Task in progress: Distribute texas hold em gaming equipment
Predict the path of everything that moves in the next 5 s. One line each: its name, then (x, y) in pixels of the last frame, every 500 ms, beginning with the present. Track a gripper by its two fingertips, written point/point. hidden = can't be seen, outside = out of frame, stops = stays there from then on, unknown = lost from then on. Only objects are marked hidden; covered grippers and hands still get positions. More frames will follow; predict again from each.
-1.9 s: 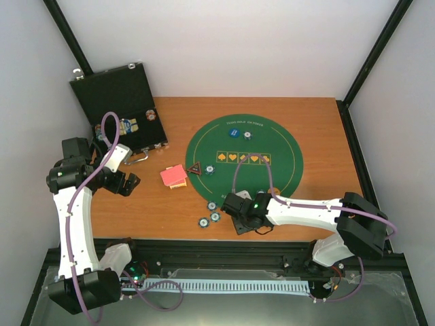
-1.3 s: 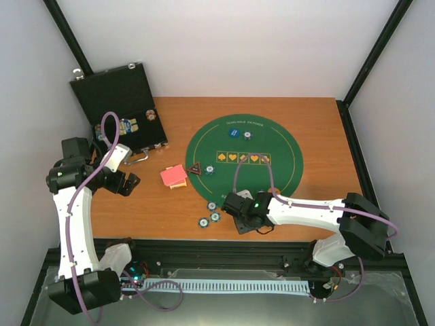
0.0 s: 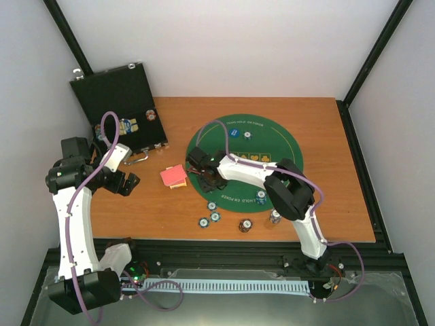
black and red poker chip stack: (246, 225) (246, 225) (246, 225) hidden hidden hidden hidden hidden hidden (256, 139) (259, 136)
robot's right gripper: (207, 186)/(216, 183) (205, 186)/(213, 182) (204, 187)/(218, 181) (227, 207)/(245, 200) (235, 220)/(254, 213) (235, 225)/(252, 220) (238, 225)/(250, 221) (240, 224)/(249, 221) (231, 196)/(241, 193) (246, 142)/(256, 142) (256, 133)/(265, 133)

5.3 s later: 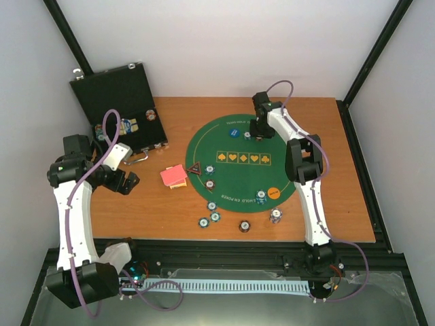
robot's right gripper: (254, 136)/(263, 137) (252, 134)/(265, 136) (256, 136)/(274, 138) (235, 213)/(254, 209) (234, 228)/(253, 224) (235, 229)/(250, 226) (238, 228)/(248, 225) (242, 214)/(252, 213) (245, 206)/(255, 205) (247, 207)/(257, 206) (246, 208)/(258, 207)

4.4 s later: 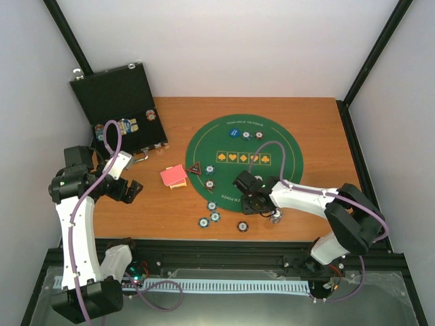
gray and white poker chip stack: (276, 214) (276, 214) (276, 214) (276, 214) hidden hidden hidden hidden hidden hidden (224, 177)
robot's right gripper: (248, 207)/(258, 206) (246, 208)/(258, 207) (247, 205)/(263, 203) (259, 202)/(280, 201) (266, 208)/(286, 209) (268, 211)/(284, 213) (269, 211)/(284, 213) (271, 211)/(282, 213) (270, 202)/(281, 203) (253, 186)/(264, 186) (222, 176)/(232, 175)

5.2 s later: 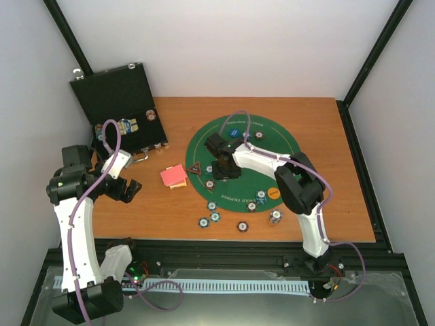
robot's right gripper: (219, 177)/(228, 176) (214, 178)/(224, 177) (213, 178)/(226, 176) (230, 175)/(246, 174) (263, 203)/(281, 204) (267, 210)/(285, 213) (268, 212)/(285, 215) (269, 212)/(283, 215) (271, 212)/(281, 214) (271, 209)/(282, 210) (269, 163)/(279, 166)

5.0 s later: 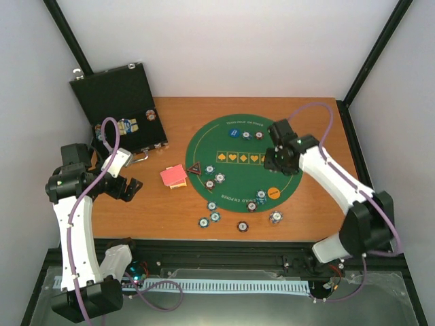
robot's right gripper: (269, 164)/(279, 166) (267, 136)/(276, 138) (271, 136)/(280, 138) (269, 134)/(277, 136) (269, 134)/(281, 137) (264, 173)/(280, 176) (269, 201)/(286, 206) (268, 213)/(285, 217) (269, 215)/(282, 218) (270, 215)/(280, 217) (271, 212)/(282, 215)

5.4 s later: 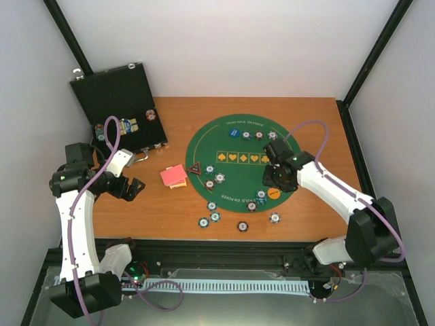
robot's left gripper: (122, 174)/(144, 186) (122, 174)/(144, 186) (125, 179)/(145, 193) (129, 180)/(146, 195) (148, 175)/(159, 192) (154, 173)/(164, 189) (158, 165)/(167, 183) (159, 167)/(168, 185) (149, 168)/(161, 185) (150, 171)/(160, 189) (153, 169)/(162, 187)
robot's right gripper: (268, 181)/(278, 184) (270, 178)/(279, 180) (267, 177)/(277, 179) (267, 172)/(286, 175) (222, 152)/(243, 155) (202, 156)/(206, 156) (190, 164)/(191, 164) (186, 169)/(187, 169) (185, 170)/(186, 170) (185, 174)/(185, 174) (186, 176)/(188, 176)

